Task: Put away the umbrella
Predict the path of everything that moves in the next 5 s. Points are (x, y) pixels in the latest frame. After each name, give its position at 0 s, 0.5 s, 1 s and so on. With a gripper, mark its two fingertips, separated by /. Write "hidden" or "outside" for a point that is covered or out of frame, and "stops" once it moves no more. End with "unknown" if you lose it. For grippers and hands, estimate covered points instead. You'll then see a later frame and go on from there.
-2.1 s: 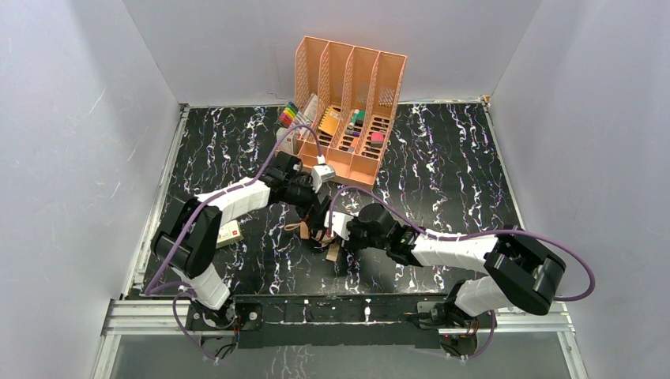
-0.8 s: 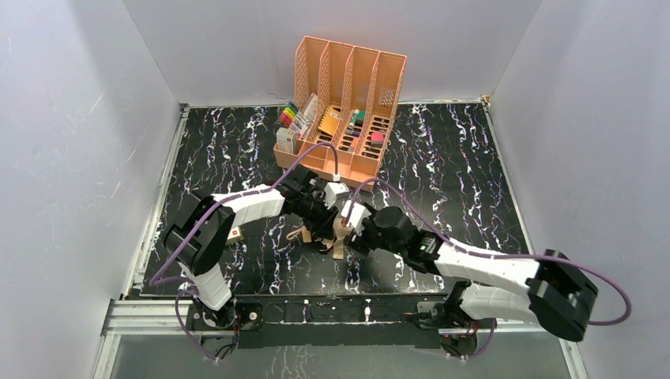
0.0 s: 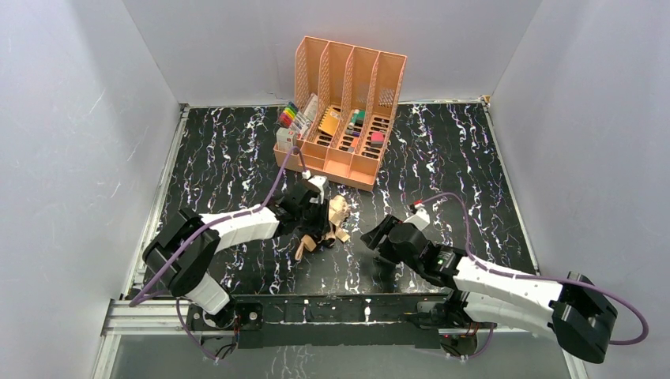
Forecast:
beige folded umbrella: (326, 222) (325, 221) (325, 221) (325, 221) (325, 221) (336, 224) (341, 226) (345, 231) (347, 232) (346, 238) (350, 248)
robot's left gripper: (319, 228)/(327, 230) (318, 229)/(326, 229) (317, 229)/(326, 230) (317, 230)/(326, 230) (317, 231)/(326, 231) (322, 231)/(331, 232) (331, 234)/(339, 235) (335, 236)/(344, 238) (336, 235)/(344, 238) (332, 234)/(340, 237) (333, 241)/(341, 245)
robot's right gripper: (363, 236)/(377, 245) (350, 235)/(360, 247) (340, 229)/(346, 240) (344, 225)/(347, 232) (347, 230)/(347, 230) (357, 227)/(357, 227) (363, 225)/(363, 225) (355, 217)/(355, 217) (350, 213)/(350, 213) (341, 210)/(342, 212) (345, 210)/(347, 213)

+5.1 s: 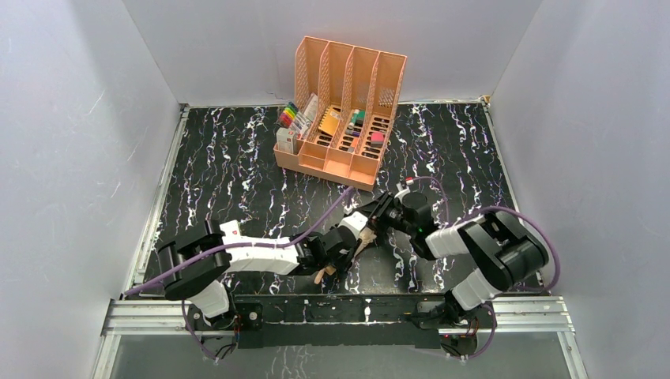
robot's left gripper: (343, 253)/(351, 258) (349, 256)/(355, 262) (354, 257)/(360, 262) (356, 257)/(362, 262) (356, 257)/(362, 262) (355, 256)/(361, 262) (342, 250)/(349, 262) (326, 221)/(342, 243) (303, 237)/(310, 239) (307, 249)/(308, 249) (314, 237)/(315, 237)
robot's right gripper: (352, 210)/(354, 213) (370, 213)/(372, 214) (367, 233)/(367, 233) (366, 237)/(366, 237) (364, 239)/(364, 239) (363, 237)/(363, 237) (385, 225)/(385, 225) (394, 229)/(394, 229) (387, 226)/(388, 226) (378, 232)/(378, 232) (375, 238)/(375, 238)

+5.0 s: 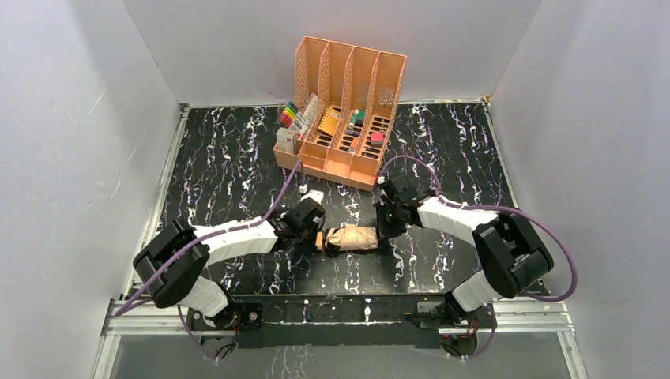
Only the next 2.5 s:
beige folded umbrella: (349, 239) (347, 228) (347, 219) stops
robot's left gripper: (313, 242)/(314, 242) (314, 226)/(315, 226) (298, 216)/(312, 218) (259, 209)/(291, 207) (237, 215)/(271, 211) (225, 213)/(258, 206)
robot's right gripper: (375, 239)/(375, 239) (374, 232)/(374, 232) (375, 210)/(381, 210) (398, 185)/(418, 184) (415, 196)/(447, 193) (418, 203)/(450, 199)

